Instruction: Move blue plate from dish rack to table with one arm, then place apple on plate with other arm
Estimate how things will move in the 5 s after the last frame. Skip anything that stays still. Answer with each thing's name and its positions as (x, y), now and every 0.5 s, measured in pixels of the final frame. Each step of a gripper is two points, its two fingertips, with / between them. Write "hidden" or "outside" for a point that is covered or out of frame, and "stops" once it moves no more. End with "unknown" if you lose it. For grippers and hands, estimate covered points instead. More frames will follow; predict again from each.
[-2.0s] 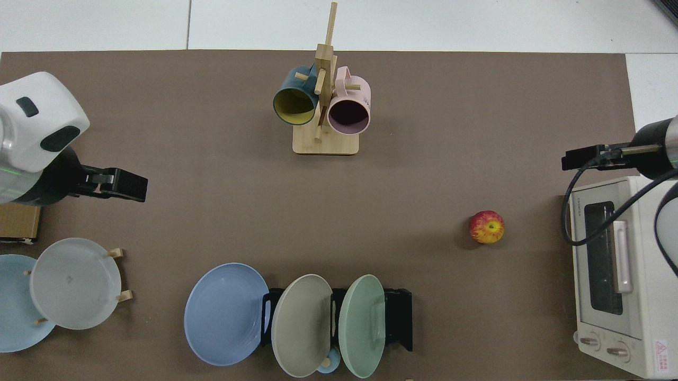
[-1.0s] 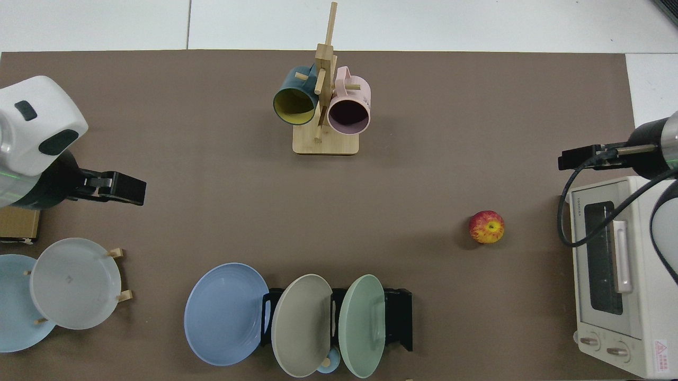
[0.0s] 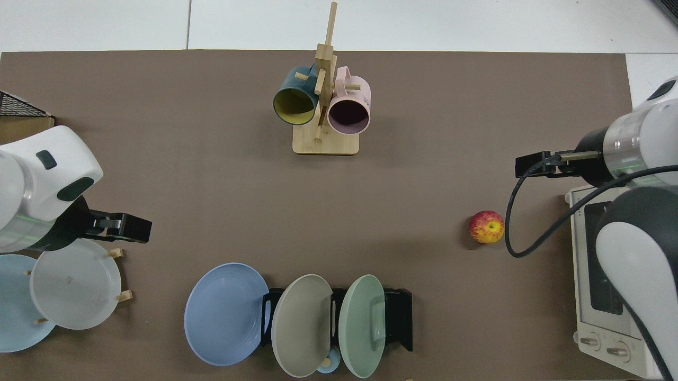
blue plate: (227, 314) (227, 314) (227, 314) (229, 316) (234, 325) (227, 322) (201, 296) (198, 257) (246, 223) (276, 209) (304, 207)
red-yellow apple: (486, 226) (486, 226) (486, 226) (486, 226) (486, 226) (486, 226) (487, 226) (500, 216) (518, 201) stops
robot's left gripper: (144, 241)/(84, 237) (182, 269)/(129, 264) (212, 310)/(167, 305) (221, 324)/(187, 320) (212, 323)/(202, 322) (200, 318)/(196, 317) (168, 292)/(163, 292) (165, 252)/(161, 252) (214, 224)/(212, 224) (260, 211)/(258, 211) (286, 206)/(279, 207)
robot's right gripper: (572, 172)/(520, 173) (556, 198)/(508, 197) (543, 216)/(497, 214) (524, 230)/(483, 228) (515, 237)/(477, 235) (502, 233)/(467, 232) (497, 233)/(470, 232) (510, 222)/(482, 220) (528, 210)/(497, 209) stops

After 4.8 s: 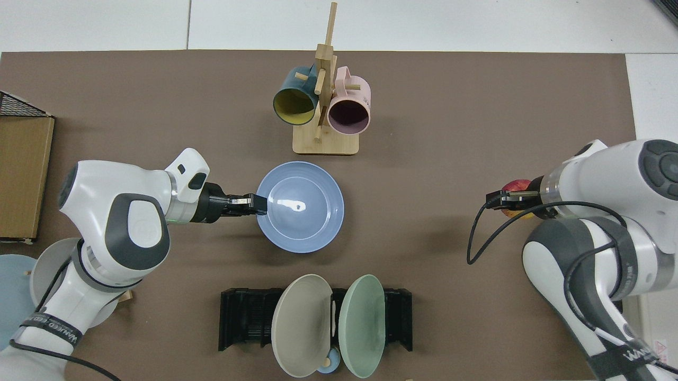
blue plate: (300, 206) (313, 207) stops
red-yellow apple: (519, 198) (515, 199) (495, 207) (450, 222) hidden hidden hidden hidden hidden hidden (308, 230)
robot's left gripper: (282, 207)/(279, 207) (292, 205)/(269, 207) (266, 212)/(229, 208) (192, 224)/(142, 214) (142, 221)/(80, 210) (141, 201)/(81, 192) (136, 195)/(75, 187) (127, 194)/(66, 188) (120, 193)/(59, 188) stops
robot's right gripper: (528, 208)/(496, 207) (527, 209)/(495, 208) (508, 215)/(475, 213) (463, 234)/(430, 228) (408, 245)/(376, 236) (371, 240)/(341, 227) (339, 233)/(311, 220) (330, 226)/(304, 213) (321, 234)/(296, 221) (331, 234)/(298, 216) (374, 196)/(333, 180)

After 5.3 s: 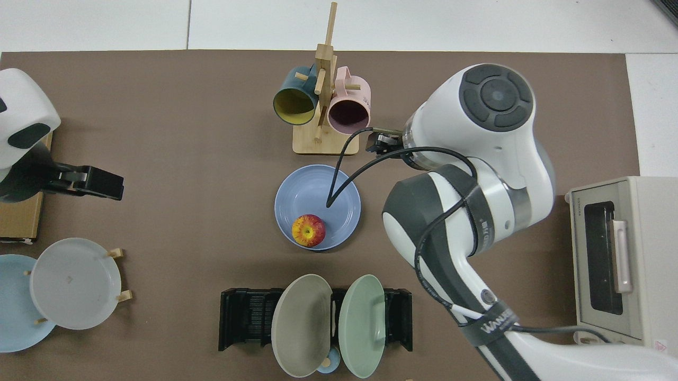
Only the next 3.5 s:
robot's right gripper: (421, 168)/(376, 156) (501, 139)/(454, 136) (586, 133)/(536, 135) (616, 144)/(563, 150) (639, 164)/(585, 167) (643, 184)/(589, 187) (625, 185)/(572, 188) (605, 179)/(552, 181)

